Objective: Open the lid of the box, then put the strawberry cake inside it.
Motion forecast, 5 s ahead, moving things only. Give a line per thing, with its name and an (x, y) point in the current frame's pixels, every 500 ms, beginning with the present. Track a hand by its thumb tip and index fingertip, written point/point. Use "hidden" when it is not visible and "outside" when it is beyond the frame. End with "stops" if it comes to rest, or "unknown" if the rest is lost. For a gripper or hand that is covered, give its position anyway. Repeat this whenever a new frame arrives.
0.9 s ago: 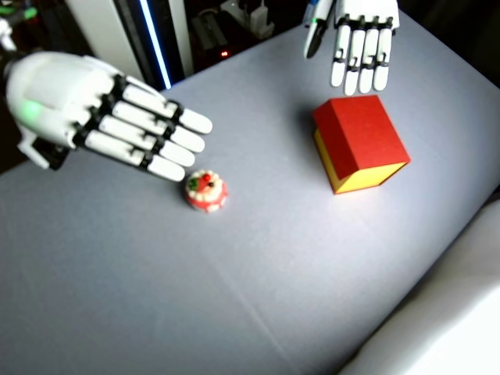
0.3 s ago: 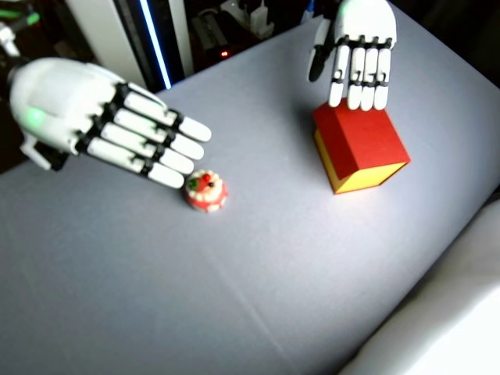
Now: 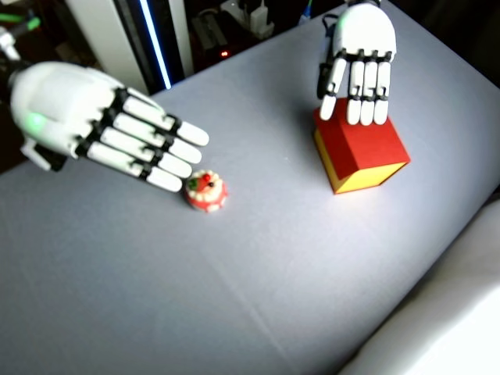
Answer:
red and yellow lidded box: (360, 145) (360, 145) (361, 148) (370, 147) (378, 146) (387, 145) (393, 154) (377, 155) stops
small strawberry cake: (206, 191) (206, 191) (206, 191) (206, 191) (206, 191) (206, 191) (206, 191) (206, 191) (206, 191) (207, 188) (222, 168)
left robot hand: (164, 114)/(206, 140) (163, 119)/(204, 143) (162, 120)/(205, 144) (162, 121)/(204, 145) (161, 121)/(203, 146) (161, 122)/(202, 148) (161, 122)/(202, 148) (162, 126)/(204, 153) (183, 152)/(232, 182) (195, 171)/(237, 197) (217, 154)/(242, 169)
right robot hand: (321, 97)/(325, 119) (324, 106)/(329, 132) (326, 112)/(340, 143) (354, 99)/(393, 120) (382, 86)/(446, 97) (410, 73)/(498, 73) (439, 73)/(498, 52) (373, 63)/(428, 59) (336, 54)/(355, 78) (316, 54)/(321, 85) (309, 55)/(313, 86)

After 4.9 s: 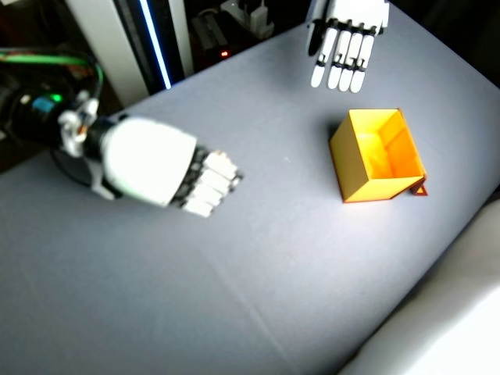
small strawberry cake: (209, 173) (273, 149) (344, 135) (380, 137) (390, 147) (386, 151) (385, 148) (379, 152) (371, 158) stops
left robot hand: (205, 159)/(230, 175) (268, 134)/(293, 144) (338, 121)/(367, 127) (375, 122)/(401, 129) (387, 132)/(409, 139) (385, 134)/(408, 142) (385, 131)/(409, 142) (391, 124)/(431, 130) (392, 104)/(457, 109) (340, 82)/(421, 90) (239, 80)/(315, 85)
right robot hand: (311, 55)/(315, 86) (302, 55)/(305, 87) (297, 57)/(298, 80) (294, 55)/(293, 81) (289, 57)/(284, 83) (285, 61)/(279, 87) (282, 64)/(275, 92) (282, 66)/(272, 96) (288, 64)/(284, 95) (307, 56)/(321, 83) (334, 45)/(367, 61)

